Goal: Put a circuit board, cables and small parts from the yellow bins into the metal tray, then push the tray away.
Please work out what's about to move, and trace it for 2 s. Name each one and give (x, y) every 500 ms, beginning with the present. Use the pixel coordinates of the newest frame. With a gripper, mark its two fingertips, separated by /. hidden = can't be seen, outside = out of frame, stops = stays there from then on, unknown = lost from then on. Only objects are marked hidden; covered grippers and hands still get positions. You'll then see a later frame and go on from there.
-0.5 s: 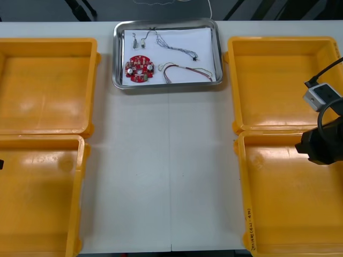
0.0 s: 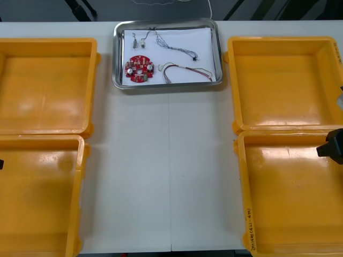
robot's right gripper: (315, 154)/(334, 152) (316, 161)/(336, 162) stops

